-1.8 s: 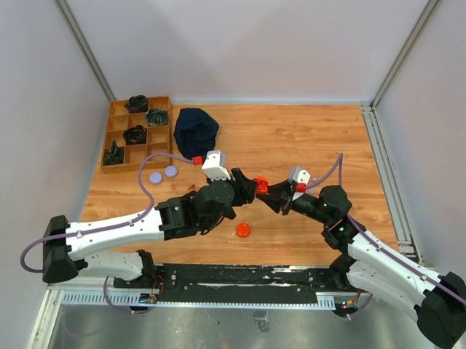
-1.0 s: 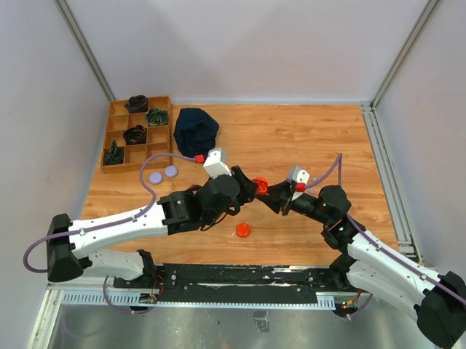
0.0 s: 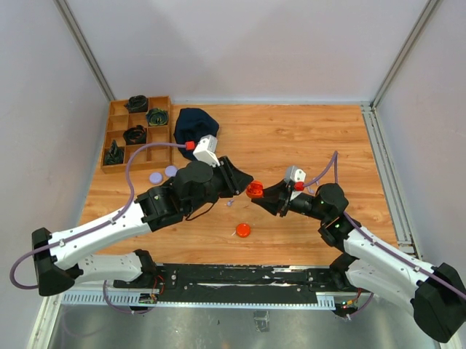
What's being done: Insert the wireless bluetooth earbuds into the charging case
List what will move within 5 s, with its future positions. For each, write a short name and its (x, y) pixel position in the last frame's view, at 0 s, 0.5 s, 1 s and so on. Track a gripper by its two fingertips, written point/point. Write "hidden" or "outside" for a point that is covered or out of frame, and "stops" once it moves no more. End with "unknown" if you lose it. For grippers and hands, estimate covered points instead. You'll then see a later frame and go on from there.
robot's left gripper: (245, 177)/(252, 176) (245, 183)/(248, 182) (248, 186)/(250, 185) (234, 184)/(244, 182) (200, 178)/(216, 173) (182, 182)/(198, 178) (186, 178)/(198, 178) (190, 182)/(199, 183) (191, 186)/(198, 186) (191, 188)/(197, 187) (191, 189)/(195, 189)
robot's right gripper: (252, 198)/(254, 193) (251, 198)/(253, 193) (250, 199)/(252, 193) (253, 194)/(255, 189) (256, 195)/(258, 190) (258, 202)/(261, 197) stops

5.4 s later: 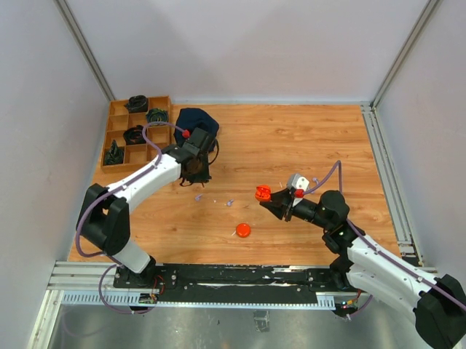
robot's left gripper: (202, 181)/(205, 181) (230, 179)/(233, 179) (248, 177)/(252, 177) (257, 182)/(261, 183) (259, 180)/(263, 181) (261, 180)/(265, 181) (262, 181)/(266, 182) (263, 183)/(266, 184) (263, 184)/(267, 185) (262, 186)/(268, 189) (260, 187)/(274, 192)

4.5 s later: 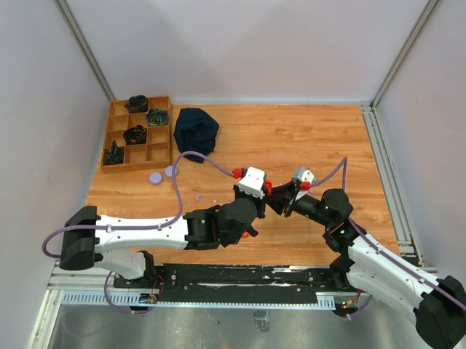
orange charging case: (265, 187) (264, 186) (264, 186) (264, 186) (265, 187) (262, 189) (257, 191) (253, 194) (251, 197) (250, 203) (254, 212)
robot's left gripper: (262, 186)/(268, 189) (260, 188)/(274, 193) (254, 182)/(269, 186) (257, 187)/(272, 191) (265, 190)/(277, 194) (252, 176)/(268, 180) (240, 176)/(256, 180) (251, 185)/(262, 189) (250, 188)/(258, 191) (246, 184)/(254, 189) (212, 180)/(230, 178)
robot's right gripper: (260, 195)/(263, 190) (260, 194)/(263, 189) (260, 194)/(263, 189) (260, 194)/(263, 189) (259, 194)/(262, 189) (257, 196)/(260, 191) (252, 198)/(254, 192) (249, 200)/(251, 195) (248, 203)/(249, 198) (248, 210)/(249, 204) (254, 218)/(256, 214)

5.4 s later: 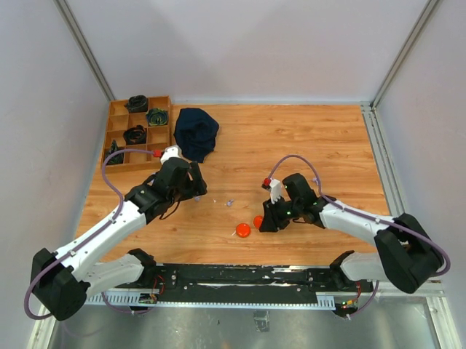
purple charging case: hidden hidden hidden hidden (156, 177) (156, 178) (160, 181) (174, 180) hidden (226, 180) (239, 185)
robot's left gripper: (183, 190)/(205, 184) (174, 195)/(195, 188) (169, 195)/(190, 185) (150, 191)/(167, 177) (147, 182)/(161, 170) (150, 181)/(160, 172) (153, 184)/(162, 176) (170, 179)/(181, 173) (193, 173)/(205, 173) (221, 175)/(232, 184) (238, 177)/(245, 192)
robot's right gripper: (260, 229)/(263, 226) (258, 233)/(261, 231) (260, 231)/(269, 226) (266, 223)/(281, 212) (269, 221)/(287, 207) (269, 221)/(287, 206) (269, 218)/(288, 204) (268, 213)/(286, 198) (265, 206)/(283, 192) (258, 190)/(276, 175) (248, 188)/(261, 178)

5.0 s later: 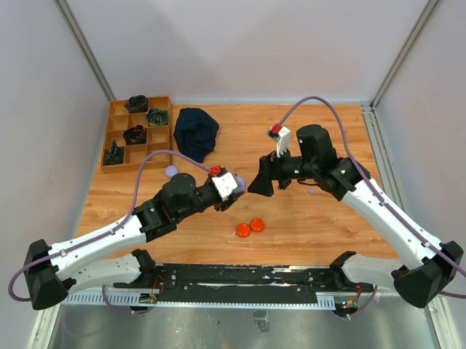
purple charging case: (239, 185) (246, 193) (247, 194) (246, 194) (248, 192) (250, 188) (248, 190) (244, 197) (243, 197) stops
robot's left gripper: (237, 177)/(245, 191) (246, 182)/(250, 199) (247, 184)/(251, 200) (246, 183)/(251, 201) (237, 178)/(250, 205) (236, 185)/(252, 207) (236, 190)/(246, 207) (241, 193)/(245, 206) (242, 197)/(245, 208) (243, 198)/(245, 208) (243, 201)/(245, 209)
robot's right gripper: (249, 189)/(262, 178) (243, 187)/(251, 181) (241, 190)/(246, 186) (243, 189)/(245, 187) (247, 189)/(250, 186) (250, 185)/(253, 182) (249, 189)/(251, 185) (246, 196)/(247, 191) stops

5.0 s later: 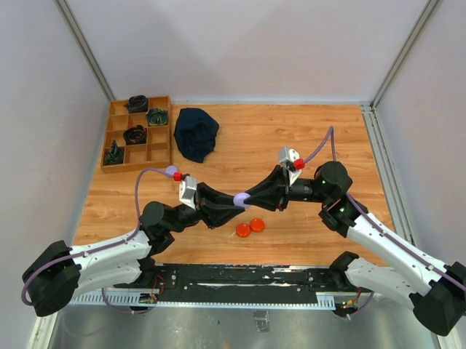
purple charging case: (242, 200) (240, 202) (239, 203) (238, 209) (239, 210) (239, 206) stops
robot's left gripper: (243, 201)/(245, 209) (243, 203)/(244, 210) (243, 204)/(243, 210) (241, 209)/(241, 215) (241, 212)/(242, 219) (242, 206)/(243, 212) (239, 200)/(240, 207) (236, 205)/(238, 211) stops
robot's right gripper: (244, 199)/(244, 194) (242, 201)/(242, 196) (241, 203)/(241, 197) (242, 211)/(242, 193) (242, 207)/(243, 188) (247, 194)/(253, 176) (285, 178)/(300, 173) (303, 181)/(318, 180) (309, 177)/(321, 176) (312, 181)/(320, 180) (313, 181)/(317, 181)

